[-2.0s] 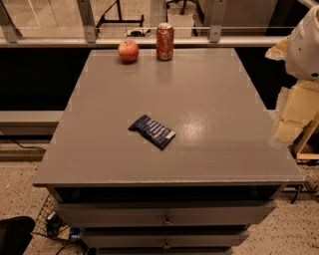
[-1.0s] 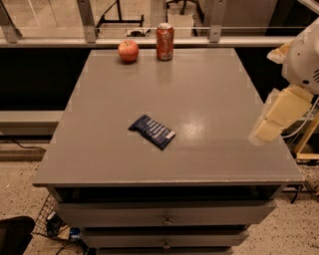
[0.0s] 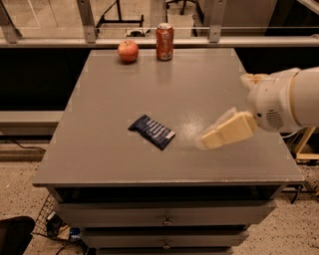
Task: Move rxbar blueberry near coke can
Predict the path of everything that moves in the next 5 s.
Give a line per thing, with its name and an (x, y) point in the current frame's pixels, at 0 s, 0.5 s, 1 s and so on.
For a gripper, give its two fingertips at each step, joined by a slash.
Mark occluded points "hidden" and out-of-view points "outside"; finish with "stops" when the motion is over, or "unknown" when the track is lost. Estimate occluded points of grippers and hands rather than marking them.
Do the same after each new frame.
robot gripper with yellow fingers: (199, 144)/(242, 77) (168, 139)/(218, 73) (158, 137)/(210, 72) (152, 140)/(200, 77) (142, 145)/(185, 84) (132, 151)/(171, 90) (127, 157)/(164, 97) (131, 159)/(168, 101) (136, 161)/(169, 105) (135, 159)/(164, 110) (135, 156)/(159, 114)

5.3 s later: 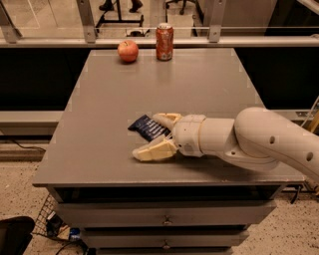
blue rxbar blueberry bar: (152, 132) (151, 133) (150, 134) (151, 127) (160, 101) (170, 77) (172, 60) (171, 52) (171, 54) (177, 59) (182, 62)
robot gripper with yellow fingers: (135, 154)/(155, 117) (136, 148)/(152, 119) (137, 142)/(149, 120) (140, 130)/(150, 114) (150, 103)/(159, 88) (160, 78)/(168, 64) (163, 61)/(171, 48) (163, 51)/(170, 41) (163, 54)/(170, 44) (169, 59)/(175, 51) (174, 61)/(180, 54)

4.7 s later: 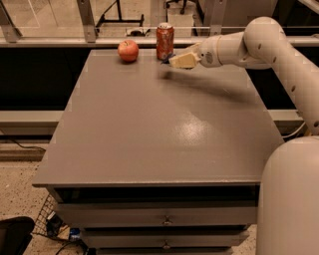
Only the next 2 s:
blue rxbar blueberry bar: (178, 61) (183, 62) (183, 61) (182, 65) (182, 73)
robot gripper with yellow fingers: (170, 61)/(177, 53) (175, 61)/(182, 53) (175, 60)/(182, 53) (174, 62)/(183, 53) (171, 64)/(188, 50)

